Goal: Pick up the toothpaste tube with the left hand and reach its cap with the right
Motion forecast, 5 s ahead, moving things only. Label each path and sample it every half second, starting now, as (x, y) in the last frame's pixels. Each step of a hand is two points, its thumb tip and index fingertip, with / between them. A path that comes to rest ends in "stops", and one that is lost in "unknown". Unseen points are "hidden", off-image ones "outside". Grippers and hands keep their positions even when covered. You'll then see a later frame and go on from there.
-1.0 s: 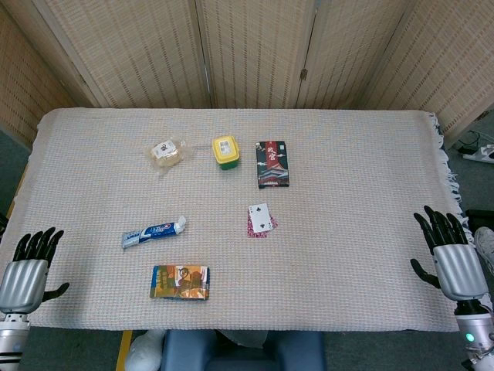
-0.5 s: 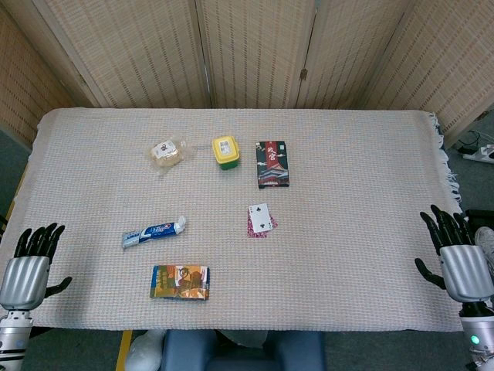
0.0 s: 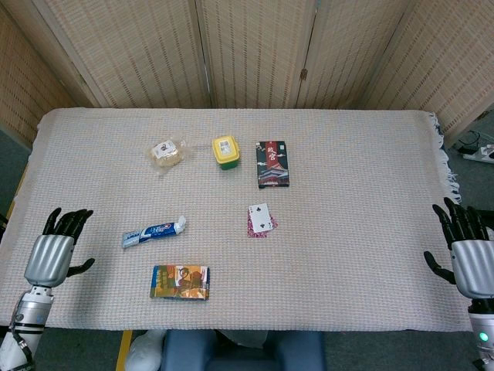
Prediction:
blue and white toothpaste tube: (154, 233) (154, 233) (154, 233) (153, 232) (153, 232) (153, 231) (155, 230) (181, 227) (217, 232) (226, 237) (226, 235)
left robot hand: (94, 260)/(93, 211) (133, 250)/(140, 209) (142, 246)/(152, 209) (145, 243)/(151, 211) (148, 241)/(153, 218) (149, 239)/(152, 223) (150, 238)/(152, 225) (177, 235)/(179, 220) (209, 239)/(212, 224) (219, 243)/(222, 230) (219, 242)/(222, 228)
right robot hand: (425, 252)/(433, 205) (425, 251)/(433, 203) (427, 251)/(435, 204) (426, 252)/(435, 205) (428, 254)/(437, 207) (428, 254)/(438, 207) (425, 254)/(432, 206) (364, 244)/(350, 208) (289, 246)/(270, 231) (264, 247)/(248, 233) (268, 245)/(254, 231)

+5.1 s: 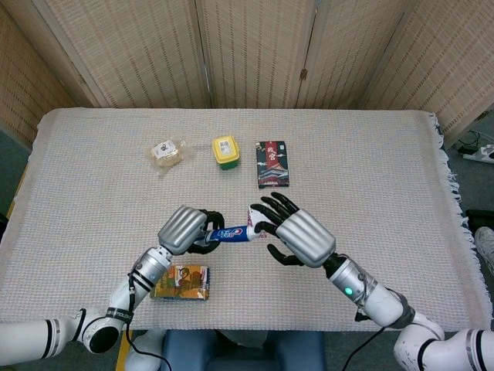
blue and white toothpaste tube: (226, 235) (225, 231) (225, 229) (228, 230) (230, 230) (230, 230) (229, 229) (226, 227) (209, 226) (185, 227) (175, 228)
left robot hand: (218, 242)/(222, 227) (218, 238)/(220, 224) (218, 236)/(220, 222) (222, 237)/(223, 222) (225, 237)/(226, 222) (225, 237)/(227, 223) (225, 237)/(226, 222) (220, 235)/(222, 220) (203, 234)/(205, 220) (179, 235)/(182, 221) (165, 231)/(170, 204)
right robot hand: (269, 245)/(255, 231) (272, 243)/(260, 229) (267, 252)/(254, 219) (254, 267)/(243, 198) (239, 257)/(229, 189) (232, 256)/(220, 189) (231, 255)/(220, 188) (240, 250)/(230, 181) (262, 243)/(255, 171) (288, 242)/(284, 172) (320, 244)/(318, 180)

